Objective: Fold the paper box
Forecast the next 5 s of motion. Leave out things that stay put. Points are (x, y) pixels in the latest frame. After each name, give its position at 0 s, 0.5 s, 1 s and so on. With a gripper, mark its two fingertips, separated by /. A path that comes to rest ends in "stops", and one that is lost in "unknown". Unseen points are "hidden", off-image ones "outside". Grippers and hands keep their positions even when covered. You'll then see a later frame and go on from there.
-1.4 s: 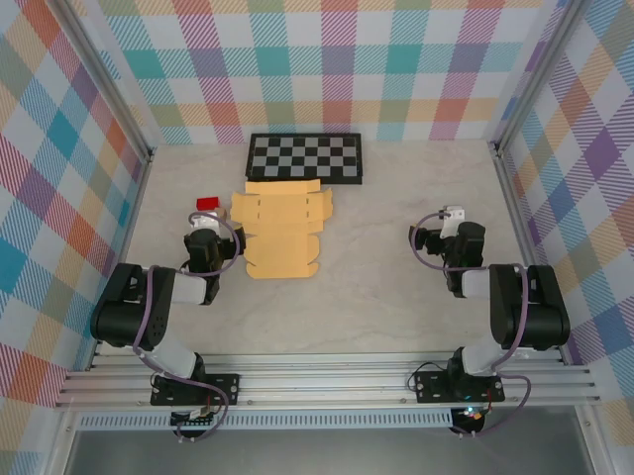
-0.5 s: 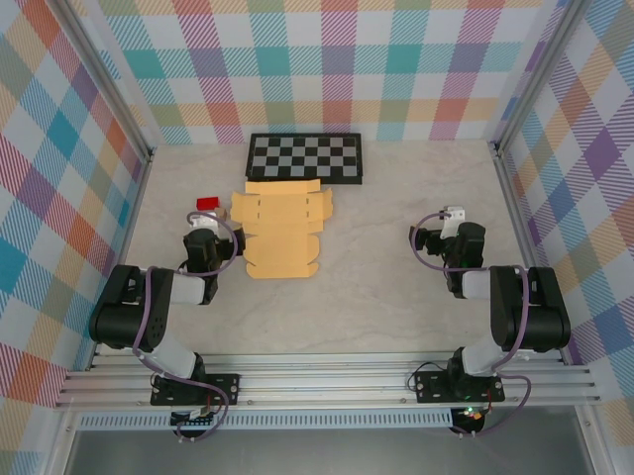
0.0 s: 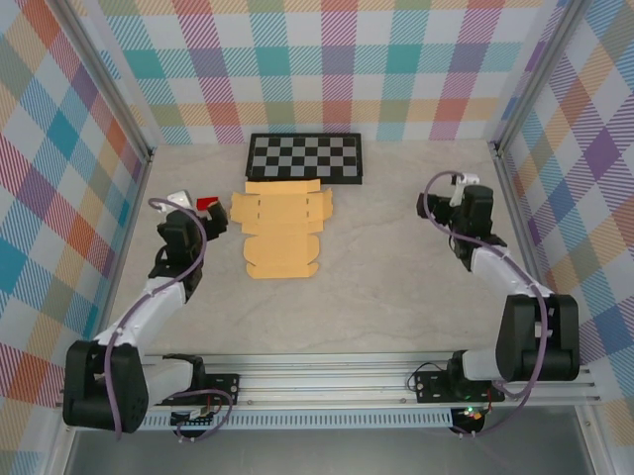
yellow paper box: (281, 228) (281, 228) (281, 228) (285, 231) (306, 247) (326, 264) (334, 270) (334, 270) (334, 270) (327, 255) (321, 240)
robot's left gripper: (177, 219)/(211, 206) (189, 241)/(219, 220) (192, 270)/(221, 248) (193, 279)/(221, 255) (199, 278)/(225, 253) (220, 275)/(246, 255) (258, 247)/(286, 238) (274, 245)/(292, 243) (283, 240)/(293, 239) (291, 218)/(291, 218) (281, 196)/(281, 196)
robot's right gripper: (424, 197)/(458, 200) (330, 203)/(362, 191) (274, 227)/(301, 210) (269, 244)/(294, 226) (287, 258)/(312, 240) (326, 293)/(352, 273) (342, 250)/(370, 231) (339, 220)/(355, 202) (331, 224)/(339, 205) (338, 216)/(340, 207) (343, 200)/(344, 190)

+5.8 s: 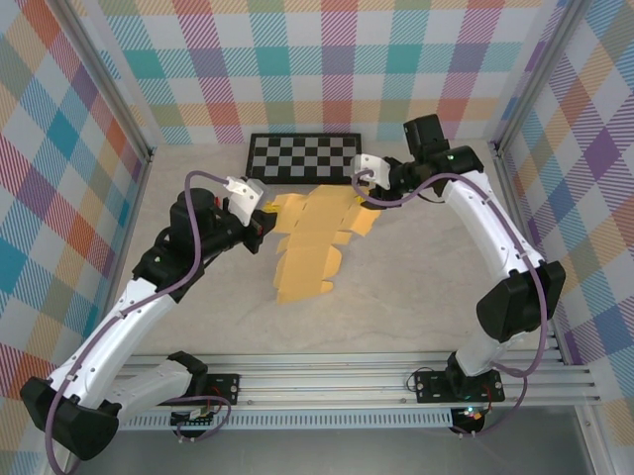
yellow paper box: (317, 237) (319, 238) (320, 239) (322, 242) (340, 245) (346, 249) (345, 254) (344, 257) (341, 257) stops
robot's left gripper: (279, 208)/(279, 209) (281, 209)/(281, 209) (282, 209)/(283, 210) (258, 194)/(267, 198) (265, 164)/(277, 161) (299, 172)/(314, 167) (318, 187)/(335, 182) (316, 211)/(333, 203) (329, 212)/(340, 204) (334, 211)/(335, 210) (320, 217)/(326, 214)
robot's right gripper: (356, 200)/(357, 185) (355, 198)/(355, 185) (353, 199)/(353, 192) (357, 202)/(357, 202) (371, 205)/(371, 205) (375, 213)/(375, 213) (370, 216)/(370, 216) (366, 218)/(366, 218) (364, 215)/(364, 214) (363, 220)/(363, 220) (359, 222)/(359, 222)

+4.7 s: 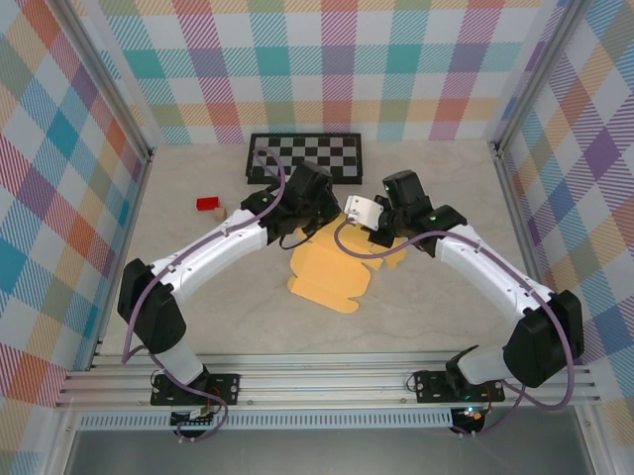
yellow paper box: (338, 257) (342, 263) (346, 269) (348, 274) (347, 276) (345, 278) (346, 279) (351, 279) (364, 290) (371, 291) (372, 293)
robot's left gripper: (334, 211)/(334, 211) (289, 226)/(297, 222) (303, 266)/(311, 265) (301, 262)/(316, 264) (302, 261)/(318, 263) (316, 250)/(324, 250) (319, 257)/(328, 256) (290, 241)/(302, 241) (267, 242)/(277, 244) (300, 265)/(308, 270) (298, 270)/(307, 276)
robot's right gripper: (362, 221)/(363, 221) (360, 224)/(360, 224) (363, 230)/(363, 230) (363, 232)/(363, 232) (361, 233)/(361, 233) (360, 234)/(360, 234) (362, 238)/(362, 238) (366, 237)/(366, 237) (368, 246)/(368, 246) (371, 248)/(371, 248) (372, 251)/(372, 251)

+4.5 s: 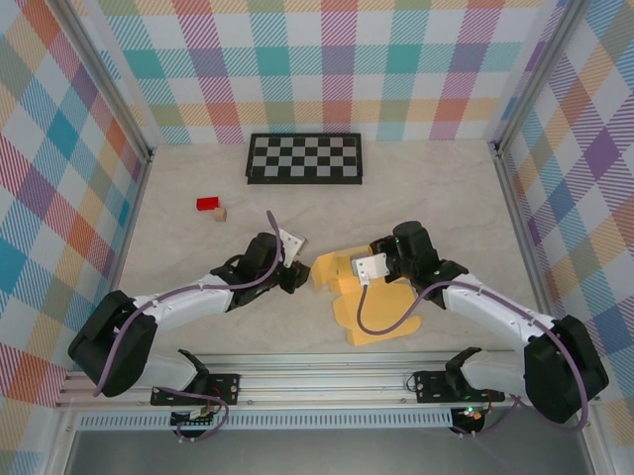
yellow paper box: (371, 291) (372, 293) (374, 294) (378, 298) (387, 298) (388, 295) (385, 273) (378, 249) (359, 238) (343, 228) (346, 228)
robot's left gripper: (300, 264)/(308, 269) (298, 270)/(307, 276) (303, 273)/(312, 280) (312, 273)/(320, 281) (337, 280)/(345, 289) (336, 274)/(351, 279) (319, 267)/(335, 275) (284, 234)/(303, 240) (254, 213)/(273, 216) (286, 208)/(299, 215) (279, 216)/(290, 223)
robot's right gripper: (371, 248)/(371, 248) (372, 251)/(372, 251) (373, 252)/(373, 252) (374, 254)/(374, 254) (376, 256)/(375, 256) (379, 252)/(379, 252) (381, 248)/(381, 248) (376, 205)/(376, 205) (345, 191)/(345, 191) stops

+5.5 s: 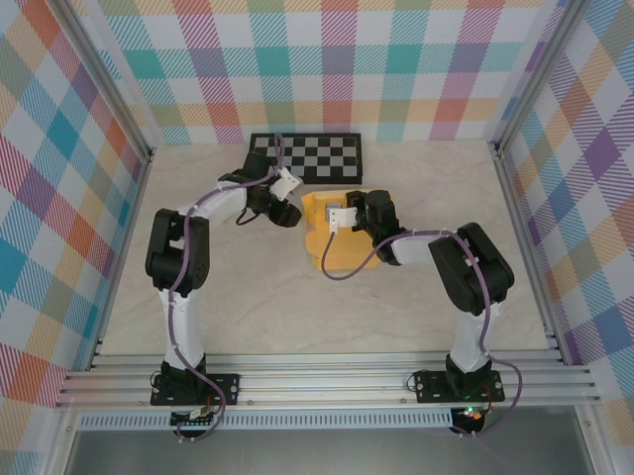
yellow paper box: (346, 228) (346, 226) (346, 225) (344, 225) (341, 225) (337, 227) (335, 231) (333, 236) (333, 235) (331, 234) (328, 230)
robot's left gripper: (290, 211)/(300, 219) (301, 217)/(310, 225) (309, 212)/(319, 216) (318, 216)/(326, 219) (316, 210)/(316, 210) (311, 211)/(312, 211) (307, 216)/(308, 216) (305, 222)/(305, 222) (299, 221)/(306, 224) (299, 212)/(309, 214) (308, 207)/(309, 207)
robot's right gripper: (347, 196)/(347, 195) (347, 196)/(347, 195) (348, 195)/(348, 195) (348, 196)/(348, 196) (350, 197)/(350, 197) (359, 187)/(365, 177) (354, 191)/(361, 186) (348, 202)/(355, 198) stops

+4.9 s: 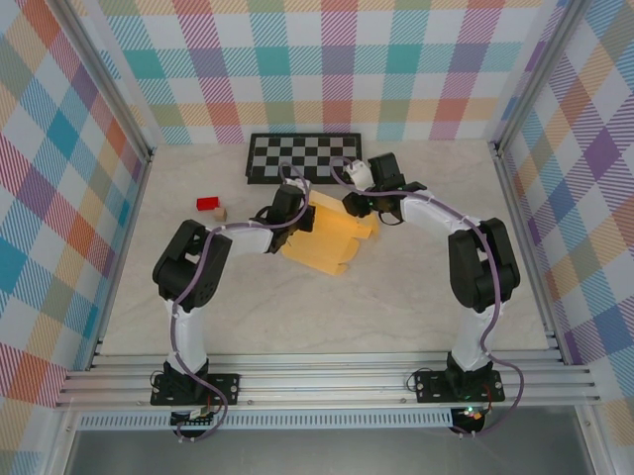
robot's left gripper: (307, 209)/(308, 209) (309, 205)/(310, 205) (314, 207)/(315, 207) (308, 213)/(309, 213) (298, 219)/(298, 220) stops
robot's right gripper: (345, 204)/(352, 200) (345, 204)/(352, 200) (337, 203)/(344, 198) (344, 198)/(352, 193) (347, 204)/(357, 205) (347, 210)/(356, 213) (345, 208)/(351, 211) (346, 208)/(351, 210) (349, 209)/(358, 212) (355, 232)/(363, 235) (361, 233)/(369, 236)

